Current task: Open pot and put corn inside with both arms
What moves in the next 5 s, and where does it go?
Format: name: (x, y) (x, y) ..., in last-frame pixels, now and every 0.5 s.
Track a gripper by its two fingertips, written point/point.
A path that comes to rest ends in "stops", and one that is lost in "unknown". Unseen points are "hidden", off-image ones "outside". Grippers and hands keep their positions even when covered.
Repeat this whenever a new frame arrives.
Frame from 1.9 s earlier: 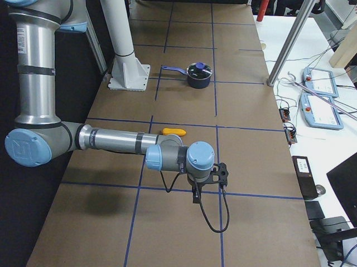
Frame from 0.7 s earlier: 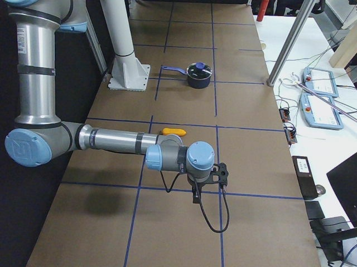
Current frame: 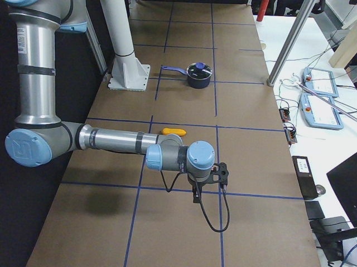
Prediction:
robot's left gripper: outside (195, 3)/(194, 7) (195, 15)/(194, 21) (192, 25)/(191, 31) (197, 38)/(197, 46) (202, 54)/(201, 62) (202, 60)/(202, 68) (202, 61)/(202, 68) (201, 62)/(201, 69) (199, 63)/(199, 71) (199, 64)/(199, 72)

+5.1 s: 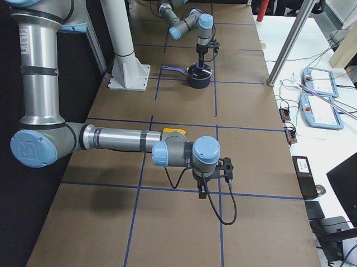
glass lid with blue knob: (199, 70) (199, 69) (199, 69) (198, 64) (197, 56) (196, 54) (194, 53) (193, 54) (191, 55) stops
robot's left gripper: (199, 64)/(199, 72) (199, 65)/(199, 72) (199, 66)/(199, 71) (197, 61)/(197, 66) (196, 51)/(196, 57) (196, 42)/(196, 47) (194, 44)/(194, 49) (191, 50)/(191, 55) stops
robot's right gripper: (200, 173)/(201, 193) (201, 173)/(202, 193) (201, 173)/(202, 193) (201, 173)/(202, 193) (201, 173)/(202, 193) (201, 172)/(202, 192) (202, 172)/(203, 192) (202, 171)/(203, 191) (206, 167)/(208, 187) (207, 165)/(209, 185) (207, 162)/(210, 182)

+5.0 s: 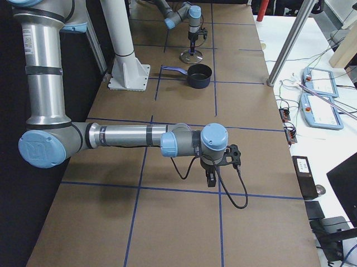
yellow corn cob: hidden hidden hidden (174, 132) (174, 132) (174, 132) (174, 132) (174, 132) (174, 132) (176, 130) (180, 122)
robot's left gripper: (190, 52)/(190, 57) (190, 50)/(190, 56) (191, 48)/(191, 55) (193, 46)/(193, 52) (194, 40)/(194, 46) (195, 36)/(196, 42) (198, 29)/(199, 34) (200, 24)/(201, 30) (203, 21)/(203, 26) (203, 18)/(203, 23) (205, 9)/(204, 14)
robot's right gripper: (207, 162)/(210, 182) (207, 160)/(210, 180) (207, 145)/(208, 163) (207, 130)/(206, 146) (203, 120)/(202, 135) (194, 116)/(193, 130) (183, 120)/(181, 132) (176, 123)/(175, 136) (174, 126)/(173, 136) (175, 129)/(174, 134) (178, 123)/(177, 128)

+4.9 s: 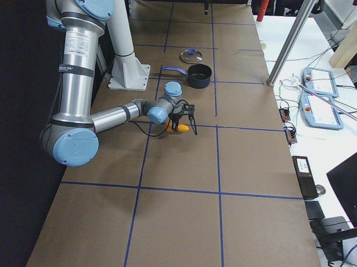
yellow corn cob: (177, 128) (185, 106) (193, 84) (198, 69) (200, 65) (200, 69) (199, 75) stops
robot's left gripper: (205, 11)/(204, 16) (205, 5)/(204, 10) (204, 2)/(202, 8) outside/(203, 4) outside/(203, 4) outside/(203, 4) outside/(203, 4) outside/(203, 4) outside/(204, 2) outside outside
robot's right gripper: (177, 125)/(176, 131) (184, 111)/(183, 116) (195, 84)/(194, 89) (199, 66)/(198, 70) (200, 63)/(200, 66) (200, 67)/(199, 70) (199, 65)/(198, 72) (201, 61)/(201, 70) (210, 73)/(212, 84) (216, 98)/(220, 111) (215, 124)/(220, 139)

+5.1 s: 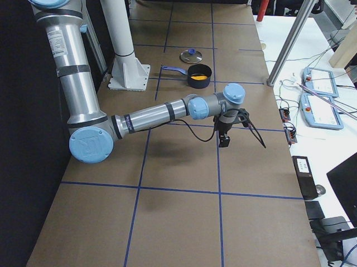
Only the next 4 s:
robot's right gripper: (216, 132)/(221, 147) (213, 159)/(218, 177) (206, 170)/(208, 190) (202, 173)/(202, 194) (200, 173)/(199, 194) (200, 176)/(199, 197) stops

